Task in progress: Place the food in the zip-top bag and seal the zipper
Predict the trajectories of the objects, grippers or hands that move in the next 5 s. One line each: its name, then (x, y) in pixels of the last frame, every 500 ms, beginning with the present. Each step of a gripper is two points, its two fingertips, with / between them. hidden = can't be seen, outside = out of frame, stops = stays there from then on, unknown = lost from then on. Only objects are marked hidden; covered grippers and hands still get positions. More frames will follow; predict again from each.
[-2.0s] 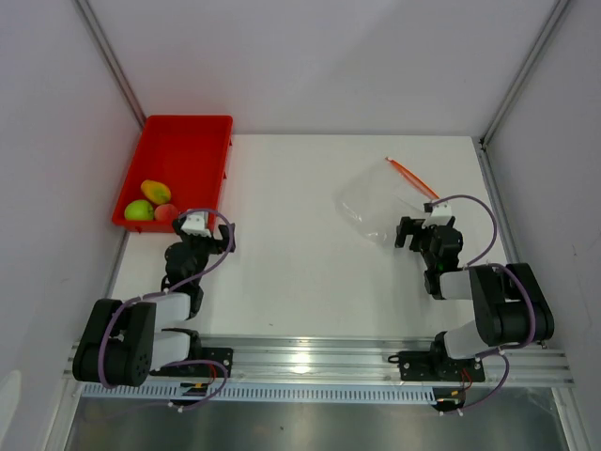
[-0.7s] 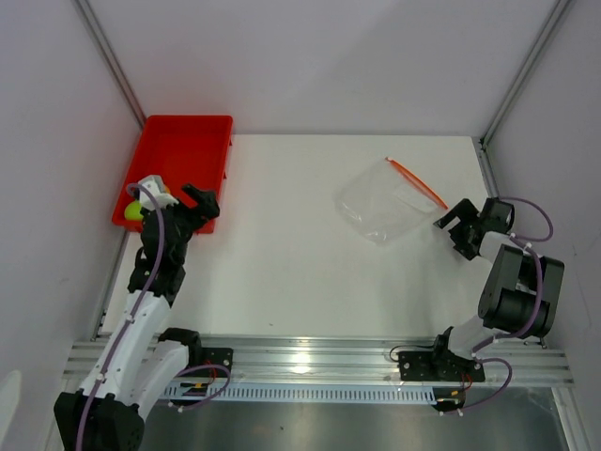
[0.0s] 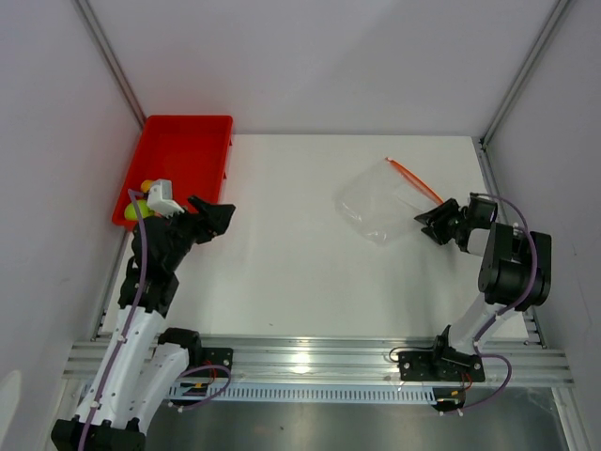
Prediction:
clear zip-top bag with orange zipper: (387, 201) (382, 202) (354, 221) (319, 249) (298, 257) (291, 268) (289, 273) (290, 278) (290, 282) (286, 289) (286, 289)
robot's left gripper: (213, 212)/(232, 205) (232, 217)/(246, 214) (249, 221)/(258, 216) (255, 214)/(266, 206) (281, 213)/(296, 199) (288, 212)/(304, 197) (286, 229)/(299, 217) (291, 238)/(303, 228) (298, 239)/(298, 239) (291, 229)/(291, 229) (290, 256)/(290, 256)
robot's right gripper: (416, 217)/(422, 227) (405, 220)/(405, 220) (363, 211)/(363, 211) (332, 241)/(332, 241) (310, 260)/(310, 260) (307, 274)/(307, 274) (310, 274)/(310, 274) (311, 274)/(311, 274) (315, 270)/(315, 270) (324, 284)/(341, 257) (340, 251)/(369, 243)

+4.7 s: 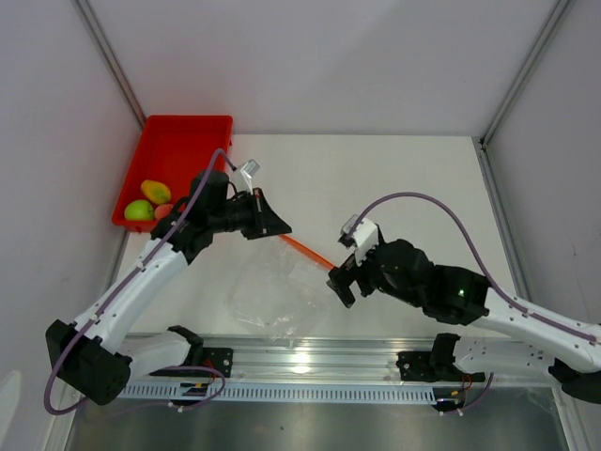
clear zip-top bag with orange zipper: (285, 289) (286, 289) (286, 289) (281, 291) (265, 297) (260, 300) (254, 296) (250, 293) (249, 290) (249, 289) (262, 286)
robot's left gripper: (291, 230)/(291, 230) (281, 264)/(284, 263) (272, 262)/(281, 261) (272, 264)/(282, 262) (272, 265)/(283, 263) (268, 268)/(280, 265) (266, 270)/(281, 267) (267, 262)/(284, 257) (269, 269)/(285, 264) (279, 267)/(279, 267) (281, 264)/(281, 264)
robot's right gripper: (328, 281)/(353, 252) (341, 250)/(366, 247) (324, 260)/(338, 259) (319, 268)/(326, 266) (307, 277)/(309, 276) (299, 284)/(303, 282) (295, 293)/(295, 293) (285, 290)/(285, 290) (282, 287)/(282, 287) (283, 286)/(284, 285) (294, 280)/(324, 260)

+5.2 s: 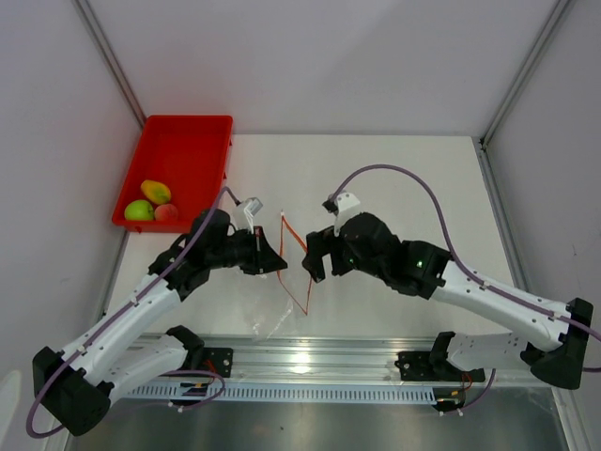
clear zip-top bag with orange zipper: (269, 284) (290, 272) (313, 252) (328, 241) (349, 236) (357, 248) (353, 258) (349, 259) (347, 256) stops
robot's left gripper: (287, 264)/(287, 264) (300, 260)/(300, 260) (299, 250)/(299, 250) (303, 248)/(303, 248) (309, 238)/(309, 238) (329, 246)/(329, 246) (303, 260)/(303, 260) (282, 250)/(303, 248) (213, 220)/(241, 206) (166, 223)/(187, 198) (159, 220)/(172, 193)
robot's right gripper: (303, 263)/(333, 248) (312, 257)/(318, 254) (353, 234)/(353, 234) (358, 224)/(358, 224) (361, 219)/(361, 219) (363, 218)/(363, 218) (331, 244)/(331, 244) stops

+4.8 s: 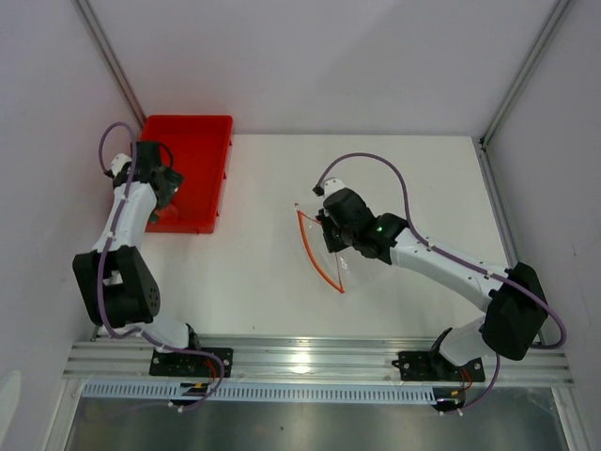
clear zip-top bag with orange zipper: (347, 251) (348, 254) (349, 256) (349, 256) (349, 256) (345, 260) (342, 263) (344, 265) stops
robot's left gripper: (158, 215)/(175, 189) (159, 222)/(169, 195) (159, 220)/(167, 193) (157, 211)/(164, 188) (152, 213)/(162, 191) (154, 211)/(168, 192) (156, 210)/(173, 191) (156, 208)/(178, 193) (155, 190)/(177, 175) (148, 194)/(168, 177) (153, 203)/(171, 186)
robot's right gripper: (327, 238)/(327, 238) (328, 242)/(328, 242) (328, 243)/(328, 243) (328, 242)/(328, 242) (327, 244)/(327, 244) (320, 253)/(320, 253) (320, 253)/(320, 253) (324, 257)/(324, 257) (326, 259)/(326, 259) stops

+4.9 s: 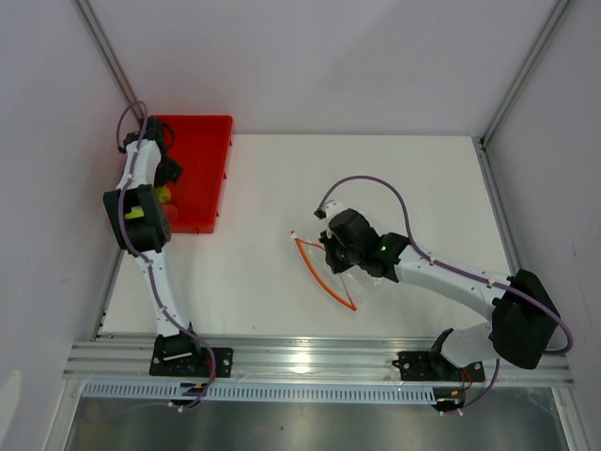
clear zip-top bag with orange zipper: (347, 269) (347, 269) (346, 270) (346, 268) (346, 264) (348, 261) (348, 262) (346, 260) stops
yellow-green mango: (156, 192) (155, 192) (155, 192) (154, 189) (167, 183) (215, 189) (288, 225) (310, 245) (317, 257) (326, 261) (352, 269)
robot's left gripper: (153, 202)/(172, 185) (149, 204)/(166, 185) (153, 205)/(167, 190) (154, 205)/(166, 191) (154, 190)/(168, 175) (213, 196)/(230, 184) (287, 241)/(299, 240) (308, 255)/(318, 254) (315, 267)/(327, 260) (323, 266)/(334, 262) (312, 257)/(331, 255)
robot's right gripper: (327, 261)/(327, 261) (327, 263)/(327, 263) (326, 262)/(326, 262) (326, 262)/(326, 262) (326, 254)/(326, 254) (328, 250)/(328, 250) (324, 253)/(324, 253) (323, 249)/(323, 249) (311, 241)/(311, 241) (316, 243)/(316, 243) (317, 240)/(317, 240)

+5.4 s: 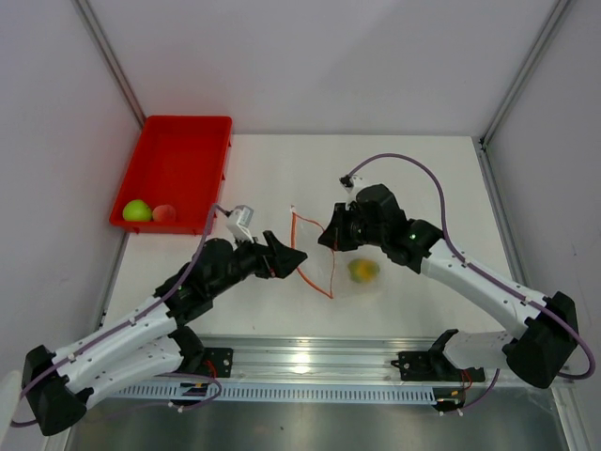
yellow-green mango: (363, 270) (370, 265) (371, 264) (372, 261) (374, 259) (376, 257) stops
green apple: (137, 212) (137, 212) (137, 212) (137, 212) hidden hidden hidden hidden (182, 166) (202, 169) (203, 177)
pink-red peach: (164, 215) (164, 215) hidden (164, 215) (164, 215) (164, 215) (163, 209) (164, 208) (163, 210) (162, 212) (156, 205)
robot's left gripper: (282, 251)/(305, 253) (225, 225)/(254, 213) (190, 217)/(211, 191) (171, 206)/(185, 178) (162, 217)/(170, 192) (163, 212)/(170, 187) (165, 223)/(171, 199) (165, 225)/(170, 201) (163, 226)/(168, 203) (164, 222)/(167, 210) (158, 214)/(162, 200)
robot's right gripper: (319, 240)/(319, 240) (325, 241)/(325, 241) (325, 243)/(325, 243) (325, 245)/(325, 245) (325, 251)/(325, 251) stops

